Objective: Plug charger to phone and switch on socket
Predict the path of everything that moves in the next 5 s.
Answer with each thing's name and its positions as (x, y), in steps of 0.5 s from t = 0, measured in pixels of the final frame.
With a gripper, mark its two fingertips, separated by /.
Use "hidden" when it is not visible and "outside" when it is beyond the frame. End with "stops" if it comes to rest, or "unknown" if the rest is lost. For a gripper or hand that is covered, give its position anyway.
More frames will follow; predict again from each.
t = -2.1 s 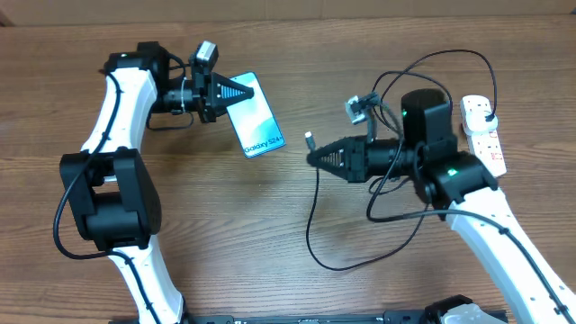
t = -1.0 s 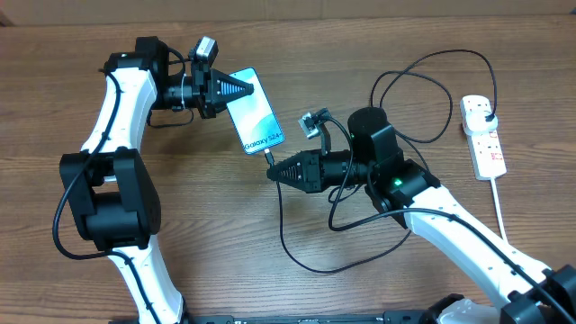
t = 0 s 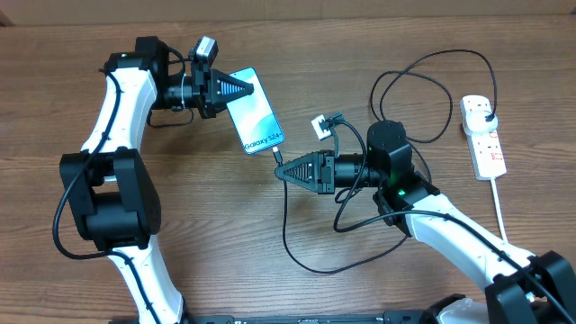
blue-screen smartphone: (254, 111) (254, 111) (258, 112) (258, 112) (259, 112) (260, 112) (260, 113) (260, 113) (263, 114) stops
robot's left gripper: (252, 88)/(252, 88) (252, 88)/(252, 88) (257, 90)/(257, 89) (257, 90)/(257, 89) (257, 89)/(257, 89) (258, 89)/(258, 89) (259, 91)/(259, 91) (259, 91)/(259, 91) (264, 93)/(265, 93) (265, 93)/(265, 93) (269, 95)/(269, 95)

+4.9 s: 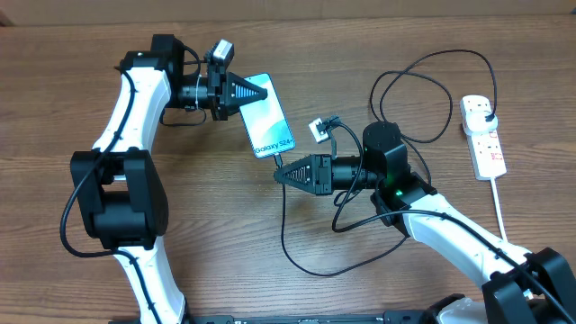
blue-screen smartphone: (265, 115) (271, 117) (274, 118) (276, 119) (276, 121) (276, 121) (276, 121) (276, 123) (264, 127) (251, 132) (241, 129)
robot's left gripper: (267, 94)/(267, 94) (274, 97)/(274, 97) (275, 97)/(275, 97) (279, 98)/(279, 98) (279, 101)/(279, 100) (279, 101)/(279, 100) (279, 101)/(279, 101) (279, 102)/(279, 101) (267, 104)/(267, 104) (251, 116)/(251, 116) (237, 110)/(238, 110)
robot's right gripper: (278, 174)/(278, 174) (283, 175)/(283, 175) (285, 173)/(285, 173) (287, 175)/(287, 175) (287, 177)/(287, 177) (287, 177)/(287, 177) (287, 178)/(287, 178) (287, 174)/(288, 174) (291, 160)/(296, 160) (291, 164)/(300, 166) (291, 166)/(308, 175)

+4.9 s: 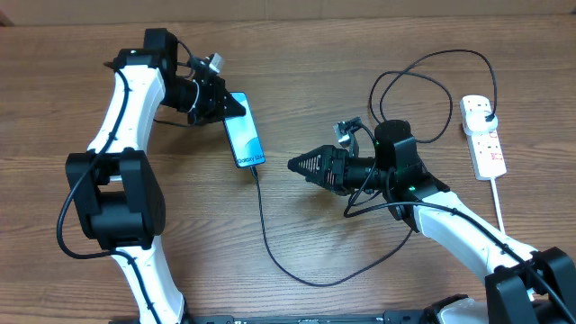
blue-screen smartphone: (243, 130) (228, 125) (234, 141) (232, 143) (230, 145) (232, 147) stops
robot's left gripper: (241, 111)/(241, 111) (226, 109)/(226, 109) (232, 127)/(232, 127) (230, 128)/(231, 127) (225, 131)/(230, 128) (220, 135)/(229, 129) (213, 139)/(226, 131) (207, 137)/(220, 129) (175, 55)/(195, 47) (151, 39)/(193, 29) (140, 43)/(187, 32)
robot's right gripper: (291, 166)/(307, 174) (292, 168)/(308, 176) (292, 170)/(309, 177) (292, 170)/(309, 177) (292, 170)/(309, 177) (292, 170)/(309, 177) (292, 170)/(309, 178) (294, 175)/(310, 181) (300, 185)/(314, 187) (325, 174)/(347, 174) (391, 142)/(396, 143)

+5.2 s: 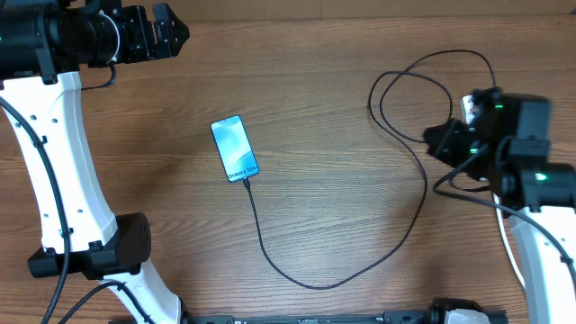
robot's right gripper: (426, 134)/(426, 134) (487, 124)/(487, 124) (529, 121)/(529, 121) (537, 122)/(537, 122) (520, 130)/(520, 130) (502, 129)/(502, 129) (496, 128)/(496, 128) (495, 129)/(495, 129) (495, 131)/(495, 131) stops

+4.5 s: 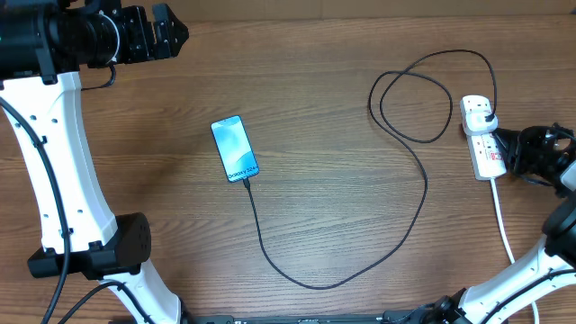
robot's right gripper: (494, 133)/(494, 133) (493, 134)/(493, 134) (538, 137)/(538, 137) outside (531, 58)/(531, 58) (471, 71)/(471, 71) (443, 85)/(443, 85) (437, 107)/(437, 107) (387, 127)/(431, 132) (379, 136)/(421, 142) (382, 133)/(424, 139)

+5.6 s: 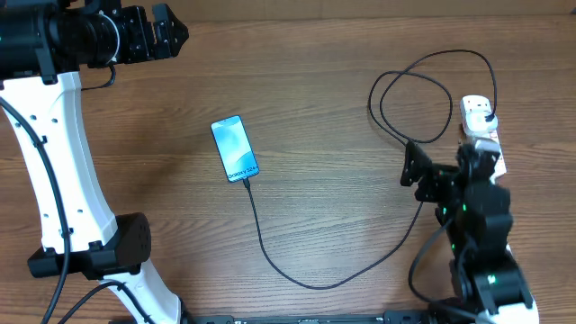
robot's left gripper: (137, 44)/(185, 33) (137, 44)/(185, 33) (137, 44)/(185, 33) (137, 44)/(185, 33) (137, 44)/(185, 33) (137, 44)/(185, 33) (154, 72)/(205, 66) (161, 179)/(216, 184) (142, 156)/(198, 164) (141, 166)/(196, 172) (151, 184)/(201, 188)
robot's right gripper: (411, 145)/(458, 151) (409, 173)/(457, 170) (406, 181)/(452, 176) stops

